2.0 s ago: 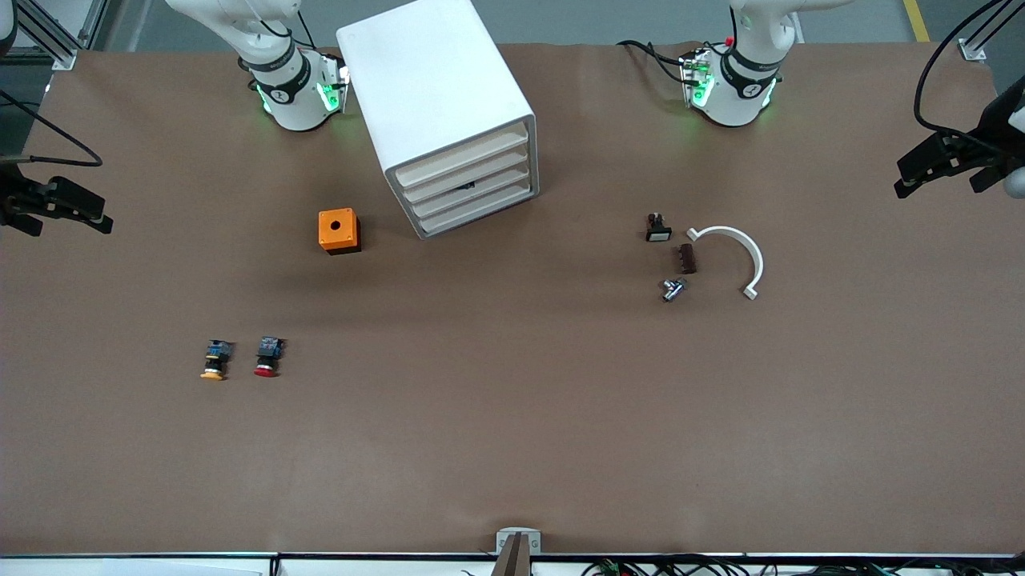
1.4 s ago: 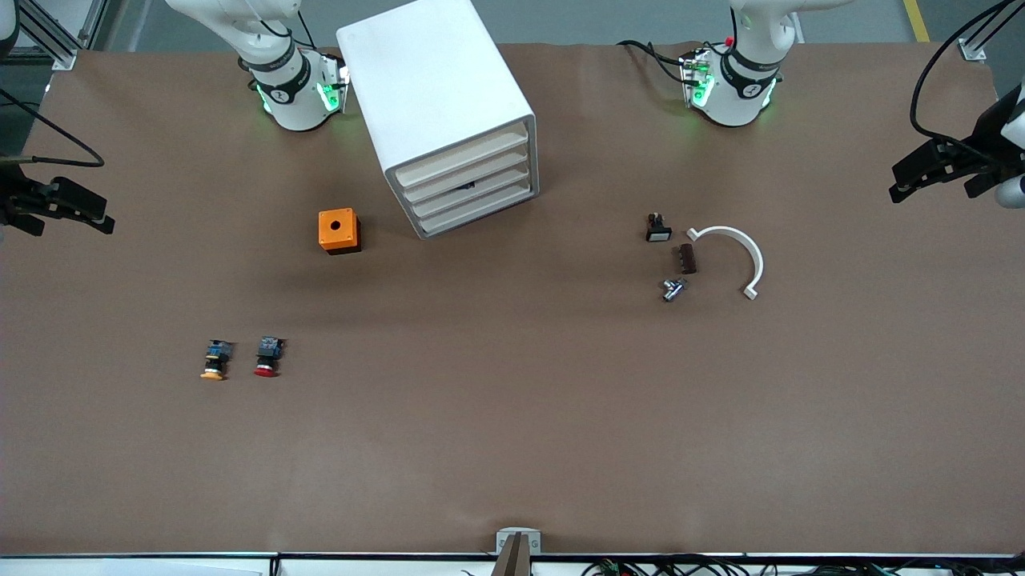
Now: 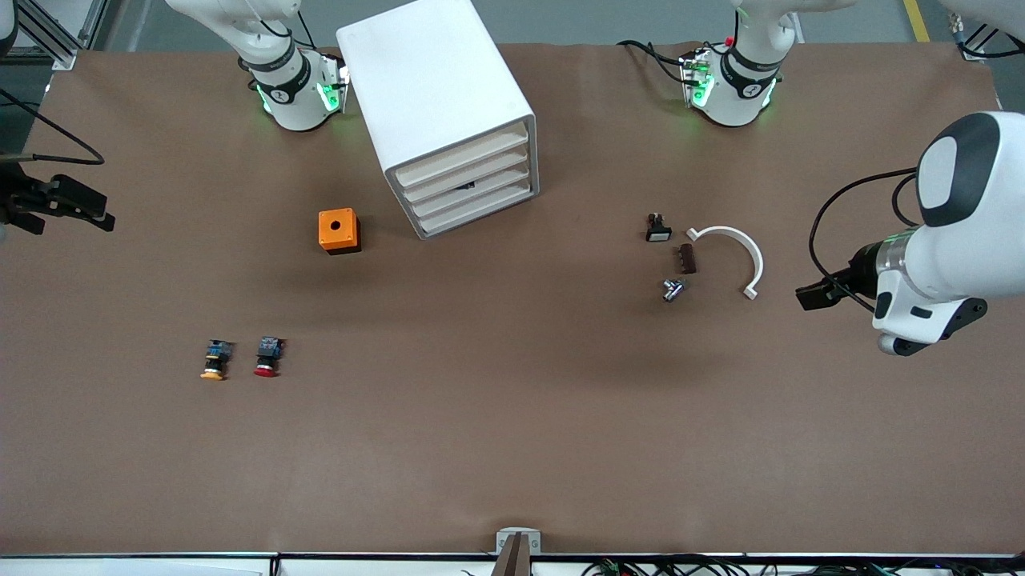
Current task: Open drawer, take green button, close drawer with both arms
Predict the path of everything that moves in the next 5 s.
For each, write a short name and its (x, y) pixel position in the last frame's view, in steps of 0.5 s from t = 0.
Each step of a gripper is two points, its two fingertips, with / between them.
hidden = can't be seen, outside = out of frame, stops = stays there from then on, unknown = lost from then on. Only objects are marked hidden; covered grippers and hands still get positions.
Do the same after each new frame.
green push button: (464, 187) (464, 187) (464, 187) (464, 187) (464, 187) (464, 187) (464, 187) (464, 187) (467, 195) (481, 236) (485, 248)
white drawer: (456, 163) (456, 163) (456, 163) (456, 163) (456, 163) (456, 163) (456, 163) (456, 163) (460, 171) (480, 210) (484, 221)
robot's left gripper: (802, 294)/(850, 267) (757, 300)/(797, 265) (675, 293)/(706, 254) (626, 279)/(647, 235) (588, 263)/(602, 221) (540, 232)/(541, 198) (515, 207)/(510, 186) (501, 188)/(497, 174) (497, 186)/(496, 182) (527, 241)/(525, 237) (534, 265)/(529, 243)
robot's right gripper: (45, 228)/(110, 225) (46, 225)/(111, 223) (50, 226)/(113, 224) (45, 225)/(107, 224) (51, 227)/(112, 226) (61, 232)/(121, 231) (64, 229)/(122, 233) (119, 223)/(169, 238) (194, 227)/(239, 250) (247, 247)/(287, 276) (351, 253)/(383, 289)

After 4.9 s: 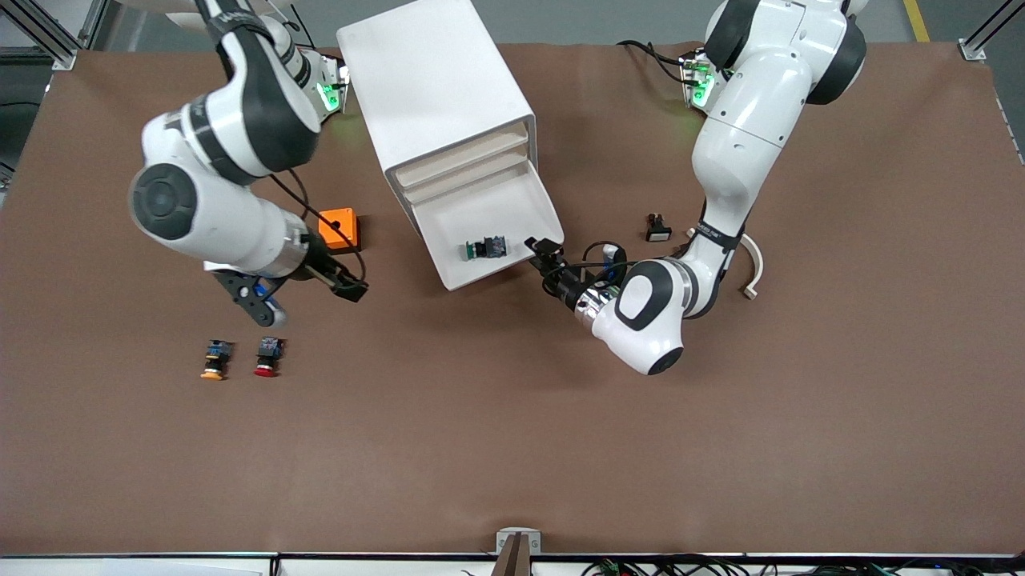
green push button: (485, 248) (485, 248) (485, 248) (485, 248) (485, 249) (473, 267) (407, 313) (325, 356) (289, 379) (303, 371) (314, 365)
robot's left gripper: (530, 257)/(526, 241) (572, 299)/(563, 265) (645, 341)/(637, 300) (697, 355)/(692, 305) (729, 360)/(730, 308) (739, 360)/(744, 308) (735, 359)/(745, 308) (726, 359)/(745, 312) (698, 371)/(725, 331) (615, 369)/(648, 339) (549, 333)/(586, 310)
robot's right gripper: (329, 253)/(363, 287) (416, 247)/(442, 285) (459, 226)/(481, 262) (472, 228)/(493, 261) (481, 239)/(492, 256) (485, 255)/(498, 269) (411, 302)/(428, 313) (319, 349)/(340, 353) (277, 379)/(298, 377) (294, 373)/(313, 371) (301, 365)/(320, 362)

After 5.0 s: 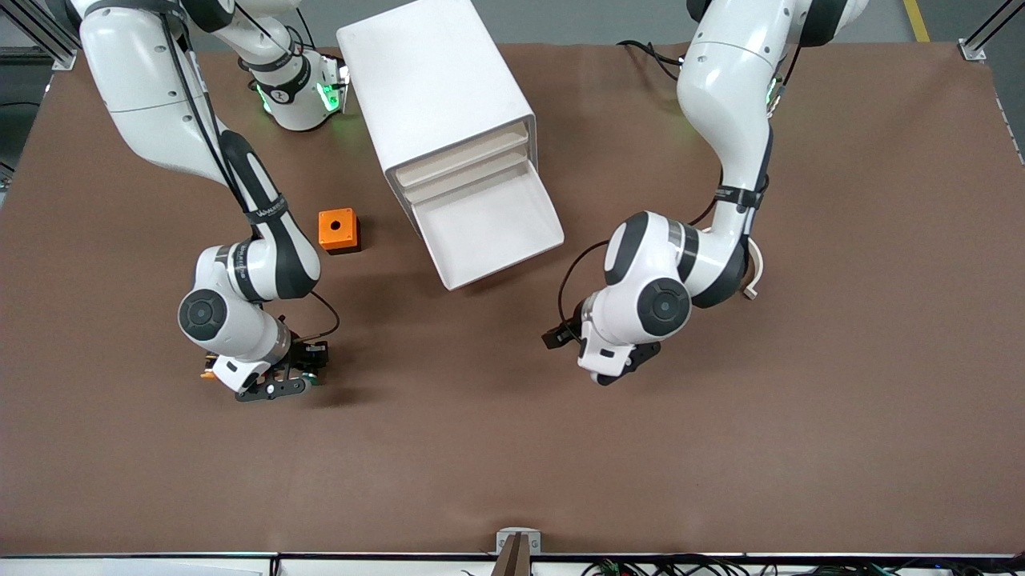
white drawer: (484, 221) (484, 221) (481, 214) (468, 188) (457, 165) stops
robot's left gripper: (551, 335)/(588, 312) (526, 310)/(563, 289) (504, 278)/(540, 257) (490, 244)/(526, 225) (474, 212)/(510, 195) (471, 208)/(507, 191) (532, 292)/(567, 265) (686, 341)/(725, 303) (826, 301)/(875, 269) (864, 268)/(918, 245) (894, 253)/(949, 232)
robot's right gripper: (301, 365)/(320, 362) (284, 371)/(319, 365) (230, 383)/(275, 380) (178, 354)/(227, 355) (114, 305)/(169, 309) (86, 253)/(145, 257) (84, 235)/(145, 238) (81, 225)/(143, 230) (78, 225)/(140, 230) (65, 225)/(130, 230) (65, 224)/(129, 230)

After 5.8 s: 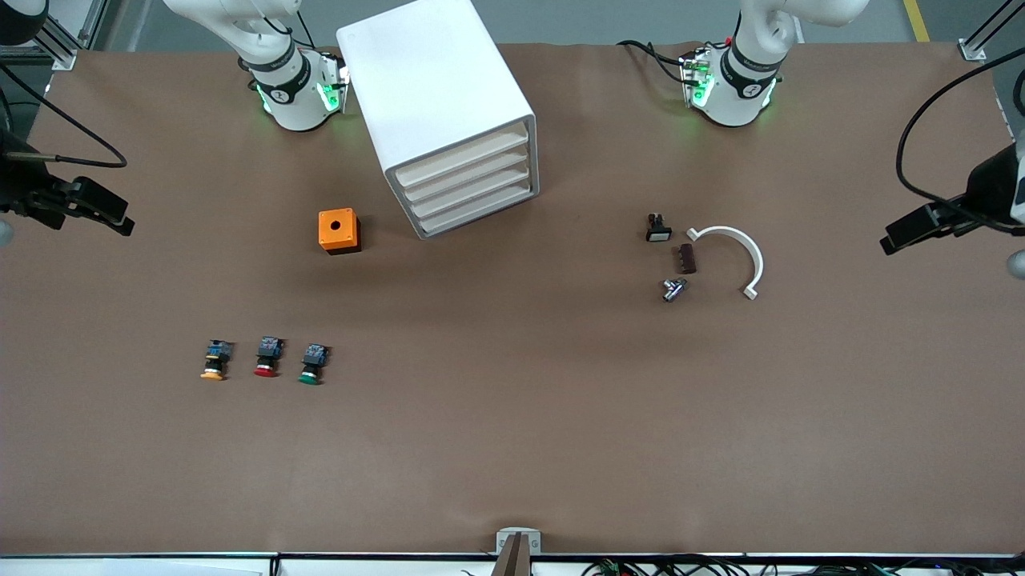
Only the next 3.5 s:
robot's left gripper: (887, 247)/(949, 230) (887, 213)/(952, 200) (885, 203)/(950, 190) (879, 204)/(945, 191) (857, 199)/(927, 193) (857, 200)/(927, 195) (862, 204)/(932, 198) (866, 204)/(936, 198)

